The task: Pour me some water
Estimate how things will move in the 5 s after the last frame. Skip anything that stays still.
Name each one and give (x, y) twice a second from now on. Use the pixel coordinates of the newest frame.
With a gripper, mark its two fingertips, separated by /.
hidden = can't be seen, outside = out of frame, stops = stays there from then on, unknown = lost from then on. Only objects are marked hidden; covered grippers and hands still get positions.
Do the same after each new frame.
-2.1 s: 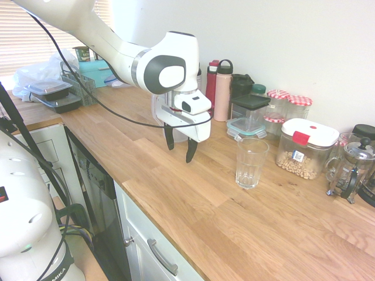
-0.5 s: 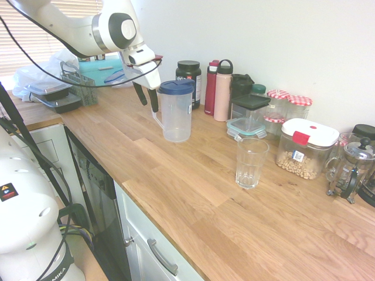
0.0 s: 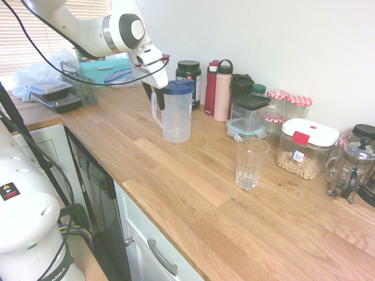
clear pitcher with blue lid: (175, 110) (175, 109) (174, 105) (173, 100) (167, 98) (185, 138) (231, 145) (271, 150) (274, 155) (275, 159) (273, 160)
gripper: (163, 106)/(154, 101) (162, 106)/(157, 103) (159, 105)/(158, 105) (163, 90)/(162, 90) (158, 93)/(156, 93) (177, 128)/(175, 127) (239, 148)/(235, 148) (282, 124)/(278, 124) (284, 123)/(281, 123) (281, 124)/(278, 124) (278, 125)/(275, 125)

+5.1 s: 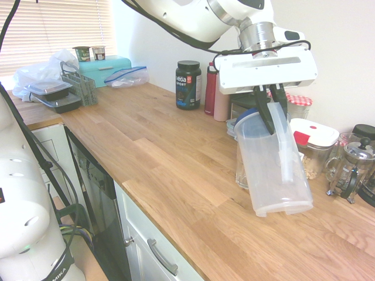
clear pitcher with blue lid: (273, 160) (293, 176) (301, 184) (262, 157) (215, 124) (178, 97) (177, 94) (187, 104) (182, 106) (177, 108) (175, 110)
gripper: (277, 124)/(274, 125) (303, 141)/(299, 141) (302, 169)/(298, 168) (287, 162)/(284, 160) (229, 143)/(227, 141) (155, 90)/(153, 89) (165, 91)/(164, 90) (172, 97)/(171, 97) (168, 100)/(167, 99) (162, 101)/(161, 101) (160, 104)/(159, 103)

